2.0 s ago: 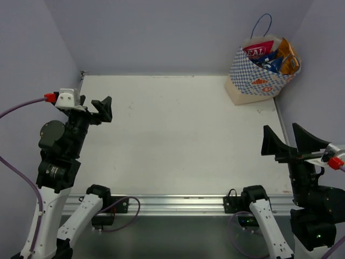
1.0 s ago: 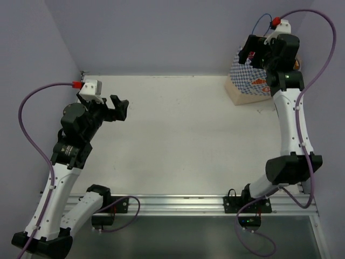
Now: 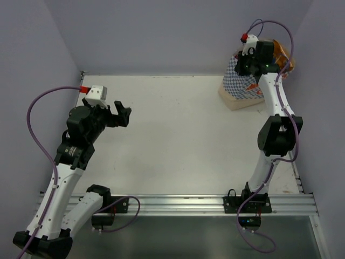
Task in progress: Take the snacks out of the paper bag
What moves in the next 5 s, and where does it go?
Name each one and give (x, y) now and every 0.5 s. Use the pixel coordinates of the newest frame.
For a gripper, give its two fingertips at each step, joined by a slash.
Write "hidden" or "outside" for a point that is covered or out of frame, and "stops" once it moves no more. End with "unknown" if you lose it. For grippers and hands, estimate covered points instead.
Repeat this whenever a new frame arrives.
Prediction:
blue checkered paper bag: (254, 76) (228, 92) (205, 106) (205, 106) (206, 106) (205, 109) (204, 112) (206, 113) (205, 116) stops
small blue and white snack bag: hidden hidden (195, 94) (195, 94) (195, 94) (190, 101) (186, 110) (195, 120) (195, 125) stops
blue Doritos bag: hidden hidden (207, 98) (207, 98) (208, 98) (203, 100) (199, 104) (200, 110) (201, 114) stops
brown Chuba chips bag: hidden hidden (216, 112) (216, 112) (219, 110) (216, 110) (213, 112) (214, 117) (214, 122) stops
purple snack packet: hidden hidden (219, 99) (219, 99) (220, 99) (215, 98) (210, 97) (207, 98) (206, 103) stops
red REAL crisps bag: (249, 56) (215, 75) (184, 92) (184, 92) (185, 92) (180, 103) (178, 116) (185, 129) (185, 133) (188, 135) (189, 137)
orange Honey Dijon chips bag: (281, 58) (244, 70) (211, 80) (211, 80) (211, 80) (199, 84) (187, 89) (189, 95) (189, 99) stops
dark blue Kettle chips bag: hidden hidden (230, 99) (230, 99) (231, 98) (224, 95) (218, 93) (214, 92) (214, 97) stops
robot's left gripper: (110, 106)/(130, 109) (112, 105)/(132, 108) (113, 102)/(133, 106) (113, 104)/(133, 107) (115, 104)/(134, 107) (122, 92)/(141, 97) (158, 93)/(175, 101) (174, 98)/(191, 105) (191, 105)/(206, 110) (195, 103)/(209, 104) (187, 115)/(202, 111)
robot's right gripper: (235, 69)/(235, 69) (197, 111)/(198, 110) (226, 107)/(248, 104) (231, 98)/(247, 104) (239, 97)/(241, 97) (235, 86)/(236, 86) (228, 82)/(228, 81) (218, 80)/(218, 80) (217, 86)/(217, 86) (216, 88)/(216, 88) (215, 90)/(215, 90)

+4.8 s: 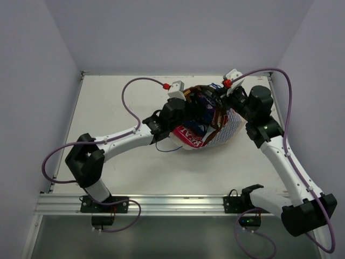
small blue and white snack bag: (196, 127) (196, 128) (196, 129) (196, 129) (196, 128) (186, 112) (150, 98) (124, 109) (119, 121) stops
brown Chuba chips bag: (216, 124) (216, 124) (217, 125) (217, 125) (218, 124) (221, 123) stops
red REAL crisps bag: (189, 137) (189, 138) (191, 138) (191, 139) (192, 138) (192, 133) (192, 129) (192, 129) (192, 129) (193, 131) (195, 133)
robot's left gripper: (190, 109)/(205, 107) (186, 118)/(200, 114) (181, 126)/(194, 121) (178, 128)/(191, 124) (185, 125)/(192, 122) (184, 110)/(184, 110) (133, 90)/(133, 90) (116, 104)/(116, 104) (115, 110)/(129, 102) (180, 116)/(197, 114) (195, 117)/(212, 111)
robot's right gripper: (216, 89)/(216, 89) (215, 90)/(215, 90) (214, 91)/(214, 91) (214, 92)/(214, 92) (214, 93)/(214, 93) (217, 94)/(217, 94) (223, 92)/(223, 92) (222, 93)/(222, 93) stops

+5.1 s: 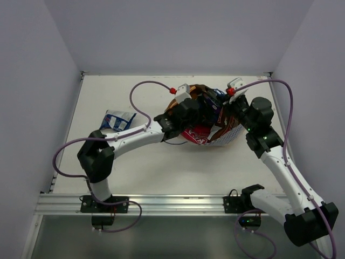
blue checkered paper bag: (205, 115) (204, 118) (205, 121) (205, 122) (205, 122) (205, 122) (203, 124) (204, 125) (209, 125) stops
blue Doritos bag: (204, 114) (201, 117) (198, 119) (176, 83) (151, 63) (150, 92) (152, 102) stops
brown Chuba chips bag: (223, 125) (222, 126) (220, 127) (221, 127) (221, 126) (221, 126) (218, 129) (218, 131) (222, 133) (225, 133) (226, 135)
purple snack packet: (212, 106) (211, 107) (205, 108) (203, 119) (202, 124) (202, 124) (201, 125) (203, 125) (206, 126) hidden hidden
red REAL crisps bag: (195, 133) (194, 134) (188, 138) (186, 134) (185, 133) (185, 133) (183, 136) (185, 140) (191, 143) (197, 145) (200, 145)
orange Honey Dijon chips bag: (183, 101) (181, 105) (182, 106) (182, 107) (182, 107) (183, 106) (180, 110) (183, 112) (190, 114) (192, 115) (188, 112)
dark blue Kettle chips bag: (218, 99) (217, 101) (213, 104) (212, 108) (211, 110) (211, 110) (210, 113) (210, 114) (213, 115) (217, 115) (220, 115)
robot's left gripper: (196, 115)/(212, 109) (195, 118)/(204, 114) (195, 115)/(195, 115) (186, 92)/(186, 92) (133, 58)/(133, 58) (148, 92)/(148, 92) (136, 101)/(151, 95) (169, 101)/(186, 101) (198, 119)/(215, 124) (209, 121)/(226, 126) (219, 122)/(234, 127)
robot's right gripper: (219, 95)/(219, 95) (220, 96)/(220, 96) (221, 95)/(221, 95) (225, 96)/(225, 96) (227, 96)/(227, 96) (226, 97)/(227, 97) (227, 96)/(227, 95) (229, 91)/(229, 91) (230, 88)/(230, 88) (230, 92)/(230, 91) (229, 93)/(229, 93)

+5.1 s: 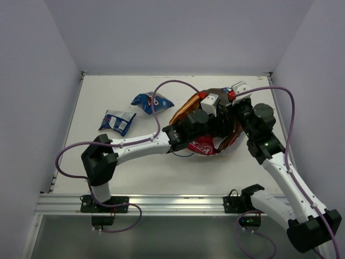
brown Chuba chips bag: (226, 135) (226, 134) (215, 125) (168, 96) (146, 112) (152, 131) (147, 131) (133, 147) (123, 154) stops
red REAL crisps bag: (201, 145) (198, 145) (191, 135) (191, 131) (190, 130) (190, 131) (190, 137) (199, 142) (199, 144) (203, 145) (203, 145)
orange Honey Dijon chips bag: (187, 111) (187, 112) (195, 101) (194, 104) (193, 105) (192, 105) (189, 110) (194, 111) stops
robot's left gripper: (223, 123)/(233, 126) (222, 126)/(222, 126) (208, 109)/(208, 109) (162, 73)/(162, 73) (125, 94)/(125, 94) (136, 113)/(143, 113) (148, 78)/(169, 82) (188, 113)/(201, 129) (204, 115)/(210, 135) (210, 118)/(210, 135) (213, 108)/(213, 125)
robot's right gripper: (229, 93)/(229, 93) (231, 92)/(231, 92) (235, 94)/(235, 94) (239, 94)/(239, 94) (239, 94)/(239, 94) (237, 95)/(237, 95) (234, 88)/(234, 88) (232, 84)/(232, 84) (231, 86)/(231, 86) (228, 88)/(228, 88) (228, 89)/(228, 89)

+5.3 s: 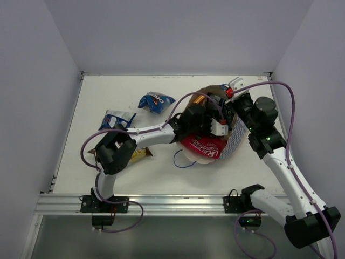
purple snack packet: (216, 124) (210, 121) (169, 99) (159, 115) (163, 139) (163, 140) (163, 140) (163, 140) (163, 140) (163, 137) (163, 136)
red REAL crisps bag: (203, 145) (203, 145) (203, 141) (203, 139) (203, 139) (204, 142) (205, 145) (205, 145) (206, 142) (193, 121) (141, 78)
orange Honey Dijon chips bag: (196, 110) (196, 110) (197, 109) (197, 109) (197, 109) (198, 109) (198, 109) (200, 110) (201, 109) (206, 111) (207, 129)
dark blue Kettle chips bag: (220, 113) (222, 114) (222, 116) (223, 117) (223, 117) (222, 117) (222, 117) (222, 117) (222, 117) (223, 126) (222, 125)
robot's left gripper: (216, 114)/(215, 127) (211, 121)/(211, 121) (171, 82)/(171, 82) (154, 113)/(154, 113) (156, 127)/(166, 130) (175, 95)/(187, 114) (200, 127)/(198, 148) (200, 133)/(195, 149) (200, 140)/(200, 140) (183, 99)/(183, 99) (116, 60)/(116, 60)
robot's right gripper: (228, 89)/(228, 89) (231, 88)/(231, 88) (238, 90)/(238, 90) (238, 90)/(238, 90) (238, 90)/(238, 90) (234, 89)/(234, 89) (231, 91)/(231, 91) (230, 91)/(230, 91) (230, 92)/(230, 92) (234, 94)/(234, 94) (236, 93)/(236, 93)

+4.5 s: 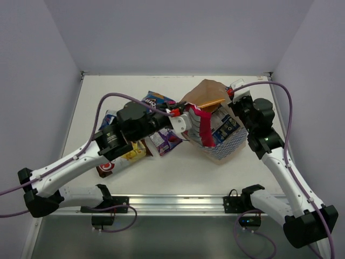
blue checkered paper bag: (216, 122) (210, 122) (210, 122) (208, 122) (205, 125) (203, 130) (203, 131) (205, 130) (204, 127) (210, 122) (210, 121)
red REAL crisps bag: (197, 124) (142, 78) (124, 86) (118, 96) (123, 102) stops
orange Honey Dijon chips bag: (206, 110) (207, 129) (207, 129) (206, 129) (207, 132) (208, 136) (208, 136) (206, 134) (201, 125) (199, 114) (174, 96)
dark blue Kettle chips bag: (223, 126) (222, 125) (222, 125) (221, 124) (220, 122) (220, 123) (221, 124) (223, 125) (221, 125) (220, 125) (215, 128)
robot's left gripper: (186, 102)/(186, 102) (118, 61)/(118, 61) (99, 76)/(99, 76) (118, 70)/(137, 76) (178, 93)/(193, 111) (187, 122)/(203, 134) (198, 127)/(215, 138) (205, 133)/(221, 144) (201, 131)/(201, 131) (194, 119)/(194, 119) (180, 100)/(180, 100)
robot's right gripper: (234, 94)/(234, 94) (236, 93)/(236, 93) (235, 93)/(235, 93) (233, 93)/(233, 93) (226, 92)/(226, 92) (220, 97)/(221, 97) (221, 100)/(221, 100) (221, 101)/(221, 101) (221, 101)/(221, 101) (225, 100)/(225, 100) (231, 97)/(231, 97)

